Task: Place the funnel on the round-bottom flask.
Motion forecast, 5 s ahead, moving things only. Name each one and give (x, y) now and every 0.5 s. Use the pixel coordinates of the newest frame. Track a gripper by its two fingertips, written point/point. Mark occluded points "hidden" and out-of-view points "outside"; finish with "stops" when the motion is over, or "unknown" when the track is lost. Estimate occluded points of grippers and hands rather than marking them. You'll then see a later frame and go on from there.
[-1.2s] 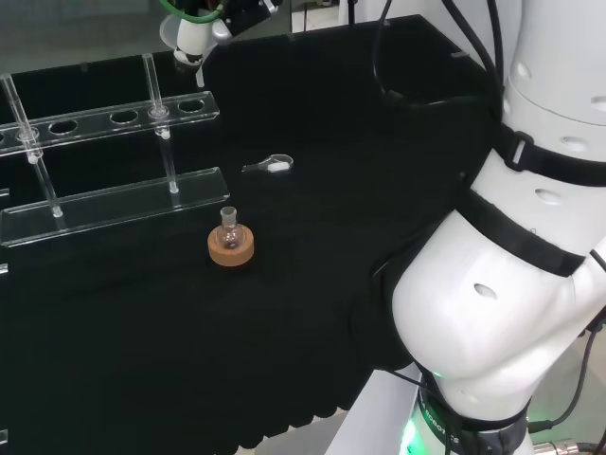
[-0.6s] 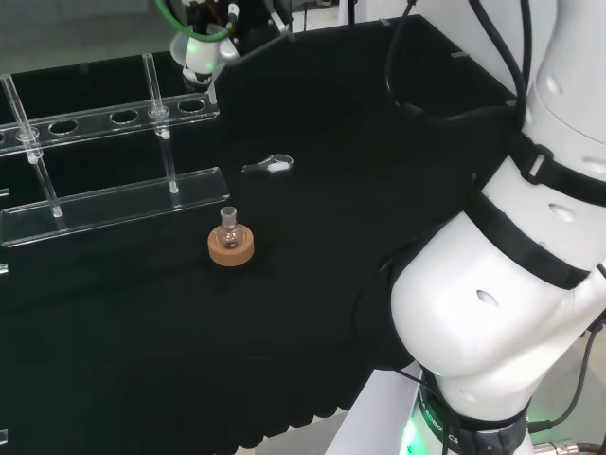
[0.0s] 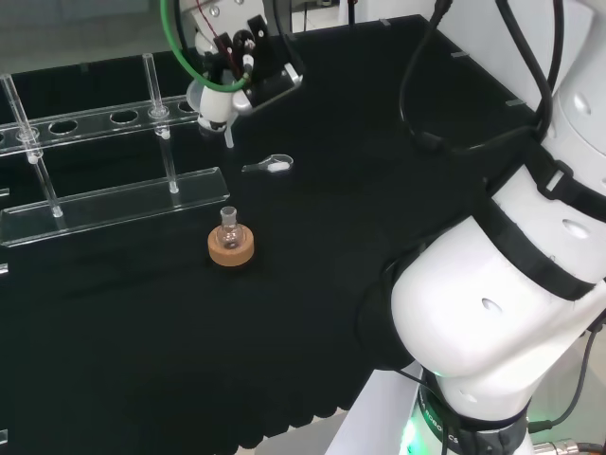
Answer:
translucent plastic funnel: (217, 107) (219, 136) (218, 154) (217, 165) (218, 172) (218, 178) (219, 183) stops
robot gripper: (211, 129)/(222, 106) (213, 158)/(224, 135) (211, 175)/(223, 151) (211, 185)/(222, 161) (211, 191)/(223, 168) (211, 197)/(223, 174) (211, 202)/(224, 178) stops

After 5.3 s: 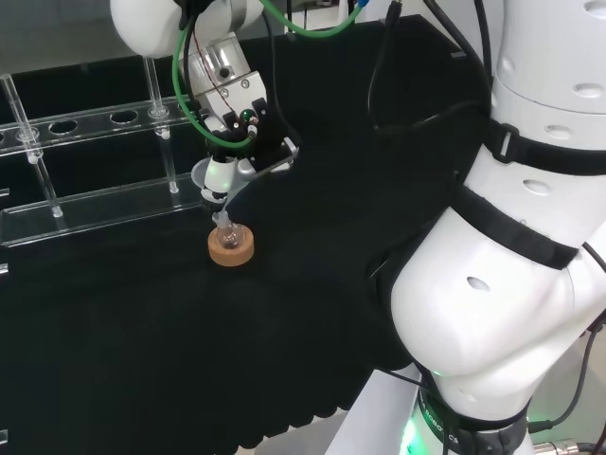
translucent plastic funnel: (219, 184) (223, 186) (228, 188) (229, 189) (229, 190) (228, 191) (228, 193) (227, 194) stops
robot gripper: (213, 203)/(225, 179) (217, 206)/(229, 182) (222, 208)/(235, 184) (223, 208)/(235, 185) (223, 209)/(235, 186) (221, 210)/(233, 186) (218, 210)/(231, 186) (215, 210)/(229, 187) (212, 211)/(226, 187) (206, 211)/(225, 188) (197, 207)/(236, 182)

